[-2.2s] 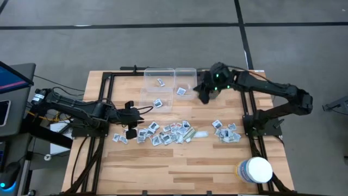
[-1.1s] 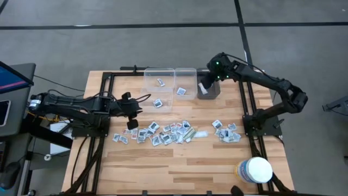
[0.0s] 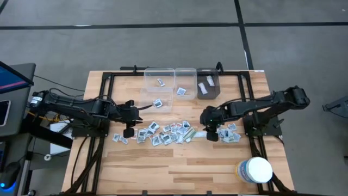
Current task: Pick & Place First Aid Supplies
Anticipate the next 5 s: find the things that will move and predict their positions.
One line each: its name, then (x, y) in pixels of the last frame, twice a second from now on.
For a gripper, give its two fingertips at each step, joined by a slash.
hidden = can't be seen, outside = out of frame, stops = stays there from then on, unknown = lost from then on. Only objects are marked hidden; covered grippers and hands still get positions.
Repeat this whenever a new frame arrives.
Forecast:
white wrapped bandage: (201, 134) (201, 135) (201, 135) (201, 131) (200, 103) (203, 83) (204, 80) (204, 84) stops
robot's right gripper: (203, 129)/(203, 126) (202, 134)/(202, 130) (202, 136)/(202, 134) (204, 133)/(204, 133) (200, 106)/(200, 106) (206, 81)/(206, 81) (207, 82)/(207, 82) (206, 83)/(208, 81) (194, 98)/(197, 93) (193, 120)/(192, 115) (190, 134)/(188, 128)

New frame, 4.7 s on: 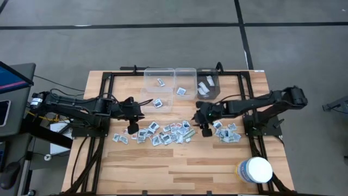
green-printed wrapped bandage: (190, 134) (190, 134) (190, 134) (191, 134) (190, 130) (193, 105) (201, 80) hidden hidden hidden (206, 89)
robot's right gripper: (192, 126)/(191, 121) (190, 136)/(188, 129) (192, 135)/(190, 130) (193, 134)/(192, 132) (191, 130)/(191, 130) (191, 106)/(191, 106) (203, 79)/(204, 79) (207, 75)/(209, 74) (205, 76)/(210, 73) (195, 90)/(198, 86) (190, 113)/(190, 108)

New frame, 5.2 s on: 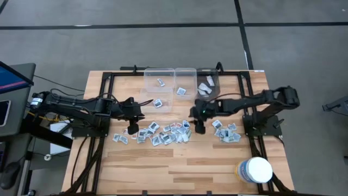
green-printed wrapped bandage: (188, 134) (189, 133) (189, 132) (190, 127) (194, 107) (197, 88) (206, 86) hidden (212, 88) stops
robot's left gripper: (144, 116)/(144, 118) (144, 116)/(144, 118) (144, 117)/(144, 119) (144, 117)/(144, 119) (144, 117)/(144, 119) (145, 117)/(145, 119) (145, 117)/(145, 119) (145, 117)/(145, 119) (145, 118)/(145, 120) (145, 125)/(145, 127) (144, 129)/(144, 131)
robot's right gripper: (189, 123)/(189, 118) (190, 133)/(189, 128) (192, 134)/(191, 130) (191, 130)/(191, 130) (189, 113)/(190, 113) (203, 85)/(203, 84) (214, 78)/(215, 78) (212, 80)/(214, 78) (187, 111)/(187, 108) (182, 136)/(182, 133) (183, 136)/(182, 133)

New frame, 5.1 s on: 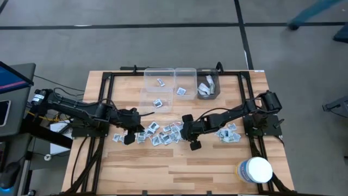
white wrapped bandage: (182, 133) (182, 133) (182, 133) (182, 133) (181, 133) (181, 132) (181, 130) (180, 125) (184, 109) (191, 88) (198, 78)
robot's left gripper: (144, 129)/(144, 131) (145, 129)/(145, 131) (145, 129)/(145, 131) (146, 130)/(146, 132) (146, 130)/(146, 132) (146, 131)/(146, 133) (146, 131)/(146, 133) (146, 131)/(146, 133) (146, 130)/(146, 132) (147, 126)/(147, 128) (148, 113)/(149, 114)
robot's right gripper: (183, 137)/(182, 134) (183, 138)/(182, 135) (184, 139)/(182, 134) (188, 141)/(187, 135) (184, 140)/(183, 135) (184, 142)/(182, 138) (184, 138)/(184, 138) (181, 129)/(181, 129) (181, 114)/(181, 114) (189, 87)/(189, 87) (205, 81)/(205, 81)

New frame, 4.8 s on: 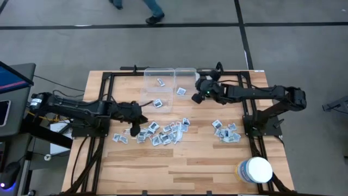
white wrapped bandage: (198, 78) hidden hidden (209, 87) stops
robot's left gripper: (148, 119)/(148, 121) (150, 106)/(150, 108) (147, 106)/(148, 108) (149, 105)/(150, 106) (152, 117)/(152, 118) (148, 121)/(148, 122) stops
robot's right gripper: (198, 81)/(198, 80) (206, 81)/(206, 81) (203, 86)/(206, 83) (181, 112)/(181, 107) (182, 128)/(181, 125) (176, 136)/(174, 133) (184, 138)/(182, 136) (185, 139)/(185, 139) (181, 137)/(181, 137) (183, 139)/(182, 136) (184, 144)/(181, 140)

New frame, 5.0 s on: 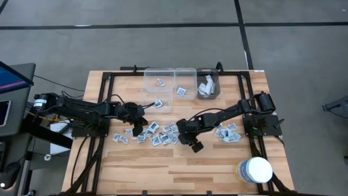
white wrapped bandage: hidden (182, 137) (182, 137) hidden hidden hidden hidden hidden hidden (207, 87) (207, 87)
robot's left gripper: (148, 123)/(148, 124) (148, 123)/(148, 124) (148, 123)/(148, 125) (149, 119)/(150, 121) (148, 109)/(148, 110) (147, 104)/(148, 106) (148, 103)/(148, 105) (148, 103)/(148, 105) (148, 107)/(148, 109) stops
robot's right gripper: (184, 144)/(181, 140) (188, 147)/(186, 143) (184, 144)/(184, 143) (172, 127)/(171, 127) (173, 103)/(173, 103) (184, 81)/(184, 81) (204, 72)/(204, 72) (203, 78)/(205, 76) (209, 103)/(210, 100) (214, 129)/(214, 126) (219, 141)/(219, 138)

